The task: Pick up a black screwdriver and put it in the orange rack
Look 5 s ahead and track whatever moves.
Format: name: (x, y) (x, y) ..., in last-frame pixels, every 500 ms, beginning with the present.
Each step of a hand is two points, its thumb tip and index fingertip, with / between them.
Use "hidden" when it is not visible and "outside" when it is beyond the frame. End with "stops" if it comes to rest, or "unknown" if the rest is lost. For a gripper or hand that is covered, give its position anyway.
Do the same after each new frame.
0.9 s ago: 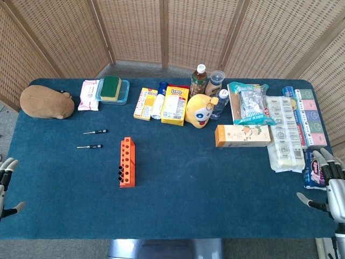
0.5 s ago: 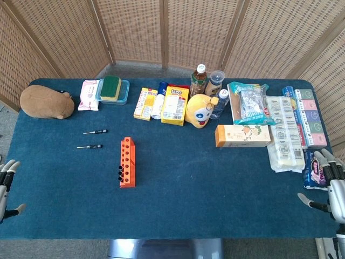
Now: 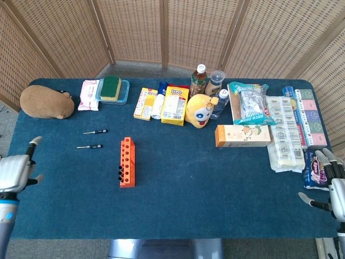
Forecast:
left robot hand: (43, 176)/(41, 138) (72, 158)/(76, 137) (90, 154)/(95, 140) (94, 153)/(99, 142) (94, 152)/(99, 142) (97, 150)/(100, 144) (98, 149)/(100, 145) (99, 149)/(101, 145) (99, 149)/(101, 145) (97, 149)/(99, 145) (90, 149)/(92, 146)

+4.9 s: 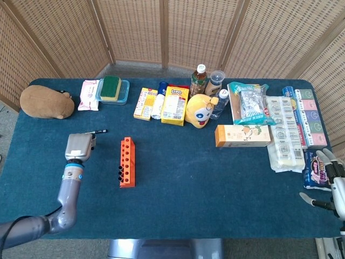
black screwdriver: hidden (84, 150) (94, 156) (107, 161) (113, 164) (115, 164) (116, 163) (117, 163) (120, 163) stops
left robot hand: (92, 148)/(94, 146) (81, 152)/(85, 149) (89, 158)/(93, 154) (100, 163)/(104, 159) (106, 165)/(110, 162) (108, 165)/(111, 161) (109, 164)/(113, 160) (111, 163)/(115, 159) (114, 163)/(121, 153) (102, 166)/(110, 140) (82, 171)/(91, 132)

